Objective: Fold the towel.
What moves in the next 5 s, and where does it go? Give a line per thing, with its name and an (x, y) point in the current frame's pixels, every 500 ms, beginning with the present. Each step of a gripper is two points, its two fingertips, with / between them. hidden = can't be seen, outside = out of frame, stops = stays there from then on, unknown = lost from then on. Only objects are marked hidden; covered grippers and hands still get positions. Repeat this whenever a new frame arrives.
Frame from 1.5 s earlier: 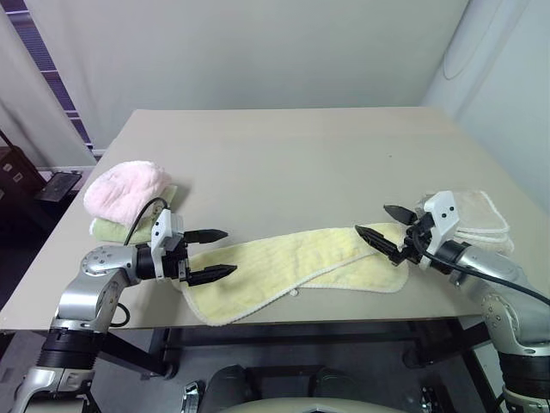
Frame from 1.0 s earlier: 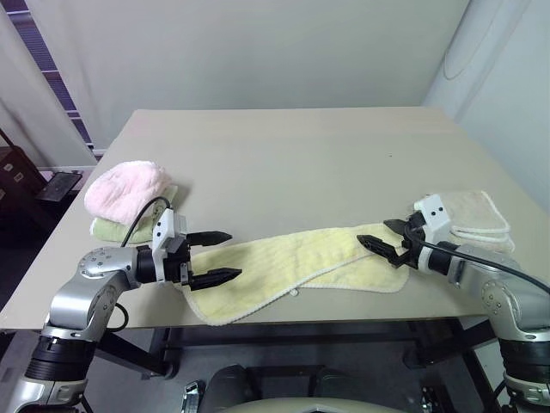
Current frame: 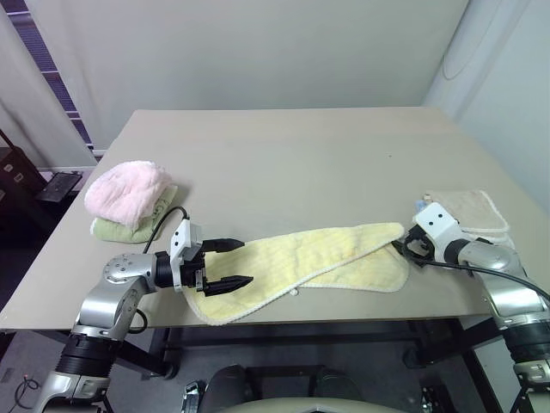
yellow towel: (289, 268) (291, 265) (293, 261) (301, 231) (309, 207) (311, 201) (310, 194) (311, 193) (302, 191) (296, 164) (296, 159)
left gripper: (245, 244)/(253, 278) (245, 242)/(254, 277) (245, 240)/(254, 276) (253, 244)/(262, 281) (266, 254)/(272, 294) (280, 251)/(287, 288) (291, 252)/(298, 286) (294, 267)/(296, 270) (262, 225)/(262, 227) (215, 130)/(217, 133) (203, 128)/(205, 130)
right gripper: (407, 231)/(391, 243) (394, 215)/(384, 223) (381, 199)/(377, 204) (378, 151)/(375, 156) (378, 117)/(375, 121) (376, 110)/(373, 114) (374, 99)/(371, 102) (375, 96)/(372, 99) (382, 103)/(380, 107) (402, 101)/(400, 104) (408, 122)/(405, 126)

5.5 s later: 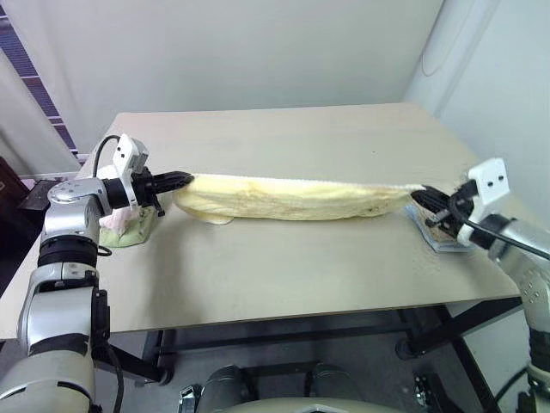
yellow towel: (291, 198) (295, 229) (297, 257) (295, 261) (293, 250) (290, 243) stops
left gripper: (192, 176)/(194, 179) (190, 222)/(192, 222) (183, 270)/(184, 268) (190, 262)/(191, 261) (205, 224)/(206, 226) (205, 214)/(206, 216) (203, 210)/(208, 215) (199, 202)/(211, 215) (224, 221)/(234, 242) (233, 224)/(243, 247) (231, 224)/(242, 246)
right gripper: (415, 191)/(411, 194) (420, 241)/(417, 245) (424, 283)/(421, 287) (418, 276)/(415, 279) (398, 238)/(395, 240) (381, 222)/(378, 225) (383, 216)/(379, 216) (390, 213)/(385, 206) (403, 251)/(396, 237) (393, 257)/(383, 239) (380, 249)/(375, 242)

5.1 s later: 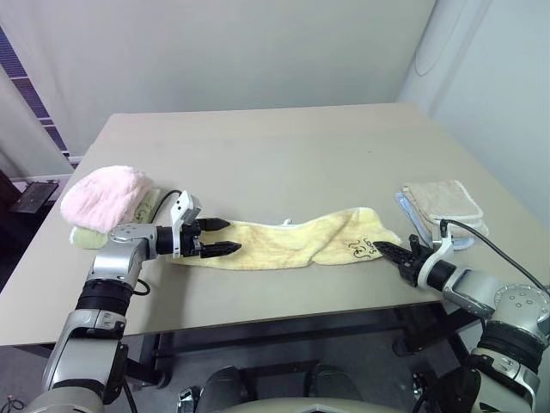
yellow towel: (289, 242) (308, 248) (309, 250) (286, 248) (273, 245) (267, 246) stops
left gripper: (230, 224)/(242, 246) (229, 225)/(242, 246) (231, 223)/(243, 244) (232, 223)/(244, 244) (235, 222)/(247, 244) (236, 222)/(248, 244) (236, 222)/(248, 244) (237, 223)/(249, 244) (237, 223)/(250, 245) (238, 221)/(251, 242) (241, 215)/(254, 235)
right gripper: (377, 248)/(373, 243) (413, 260)/(410, 255) (407, 246)/(403, 242) (343, 255)/(339, 253) (299, 259)/(296, 260) (290, 263)/(287, 269) (295, 231)/(288, 251) (304, 231)/(298, 252) (313, 231)/(307, 253) (316, 224)/(309, 244) (323, 210)/(311, 224)

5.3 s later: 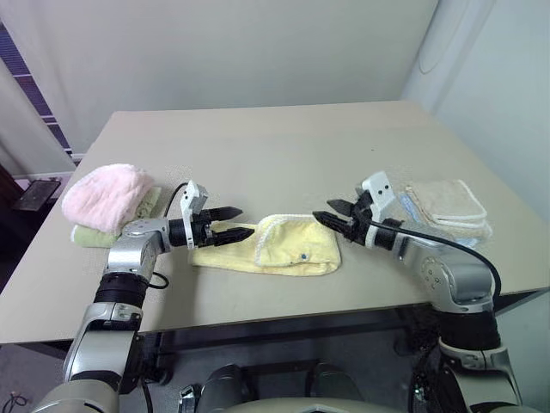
yellow towel: (266, 246) (265, 246) (266, 246) (266, 246) (262, 246) (259, 247) (259, 248) (259, 248) (268, 247) (271, 246) (280, 242)
left gripper: (243, 211)/(255, 231) (265, 216)/(272, 232) (281, 233)/(285, 241) (293, 245)/(295, 248) (235, 224)/(242, 233) (202, 244)/(209, 248) (182, 268)/(193, 258) (175, 272)/(186, 256) (198, 265)/(211, 246) (211, 262)/(217, 251) (240, 243)/(244, 237)
right gripper: (327, 201)/(312, 213) (320, 225)/(309, 233) (312, 234)/(306, 239) (307, 241)/(304, 244) (306, 230)/(297, 239) (302, 226)/(289, 234) (297, 225)/(282, 231) (295, 225)/(278, 229) (301, 221)/(284, 224) (309, 222)/(292, 222) (325, 223)/(306, 225)

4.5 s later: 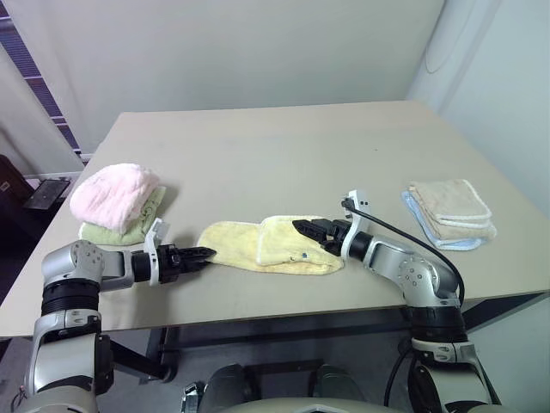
yellow towel: (271, 246) (280, 242) (289, 238) (301, 242) (303, 244) stops
left gripper: (211, 262)/(217, 251) (240, 243)/(244, 237) (269, 225)/(272, 222) (307, 247)/(310, 246) (312, 251)/(317, 260) (293, 217)/(303, 234) (282, 197)/(295, 218) (288, 210)/(300, 234) (289, 211)/(296, 233) (302, 231)/(303, 234) (305, 247)/(307, 250)
right gripper: (309, 222)/(292, 222) (325, 223)/(306, 225) (341, 224)/(320, 227) (367, 229)/(344, 228) (375, 225)/(350, 222) (350, 203)/(335, 198) (313, 197)/(308, 195) (309, 232)/(306, 234) (313, 230)/(309, 232) (313, 230)/(309, 231) (315, 243)/(311, 244)

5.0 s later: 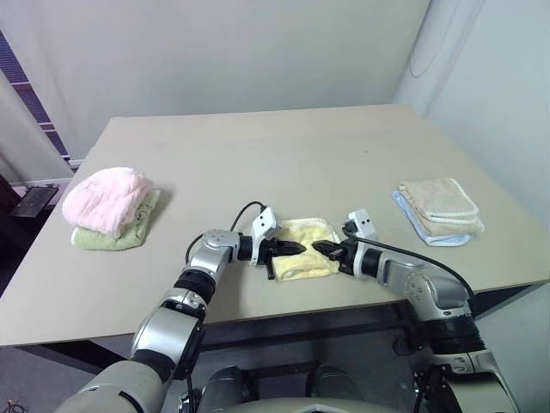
yellow towel: (305, 248) (303, 245) (300, 245) (297, 245) (301, 231) (319, 200) (430, 156) (451, 174) (449, 181) stops
left gripper: (305, 247)/(307, 250) (270, 222)/(279, 243) (263, 235)/(272, 258) (256, 248)/(264, 273) (253, 248)/(261, 276) (253, 239)/(261, 268) (269, 226)/(278, 256) (277, 222)/(288, 251) (279, 219)/(289, 248) (279, 217)/(290, 245) (279, 214)/(290, 243)
right gripper: (315, 243)/(311, 244) (330, 228)/(316, 231) (321, 237)/(310, 236) (313, 246)/(304, 241) (315, 239)/(308, 234) (334, 209)/(328, 202) (440, 169)/(435, 160) (456, 192)/(450, 182) (449, 209)/(443, 195) (444, 222)/(437, 201) (438, 234)/(431, 208)

